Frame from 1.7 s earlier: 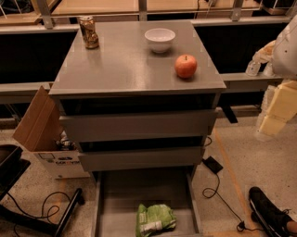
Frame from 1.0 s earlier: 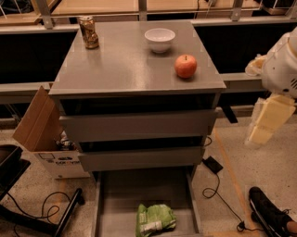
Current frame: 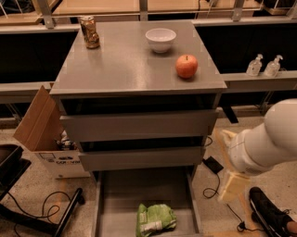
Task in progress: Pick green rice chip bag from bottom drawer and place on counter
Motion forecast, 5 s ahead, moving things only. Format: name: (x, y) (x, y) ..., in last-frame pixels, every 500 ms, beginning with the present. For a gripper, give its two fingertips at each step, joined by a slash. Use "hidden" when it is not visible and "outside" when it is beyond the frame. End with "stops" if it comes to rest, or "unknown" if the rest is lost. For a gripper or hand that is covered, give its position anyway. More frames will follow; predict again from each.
robot gripper with yellow fingers: (222, 200)/(222, 132) (217, 197)/(217, 130) (212, 193)/(213, 128) (198, 201)/(199, 143) (184, 208)/(185, 158) (179, 213)/(182, 166) (174, 215)/(176, 169) (161, 220)/(165, 179) (155, 228)/(160, 189) (152, 232)/(157, 197) (148, 230)/(154, 203)

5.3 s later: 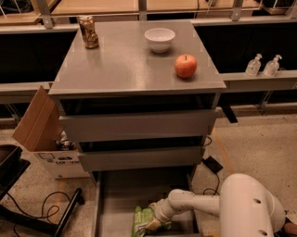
green rice chip bag: (150, 222) (149, 222) (148, 223) (147, 221) (146, 219) (145, 217) (143, 214) (153, 187) (160, 170) (152, 145) (143, 113)
robot gripper with yellow fingers: (147, 228)/(149, 206) (145, 227)/(148, 208) (145, 227)/(148, 209) (144, 224)/(147, 209) (144, 221)/(146, 207) (142, 219)/(144, 205) (139, 216)/(142, 202) (148, 188)/(151, 176) (155, 170)/(158, 159) (146, 145)/(150, 135) (136, 114)/(140, 104)

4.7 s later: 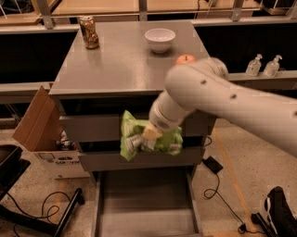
green rice chip bag: (149, 137) (139, 102) (129, 67) (121, 35) (118, 22) (117, 18) (116, 20) (116, 40) (116, 57) stops
robot gripper with yellow fingers: (143, 137)/(147, 127) (133, 102)/(136, 93) (123, 68)/(125, 59) (114, 35)/(117, 27) (113, 21)/(116, 13) (113, 16)/(116, 9) (112, 18)/(115, 10) (109, 22)/(119, 9) (103, 28)/(127, 4) (107, 26)/(139, 2) (130, 6)/(160, 0)

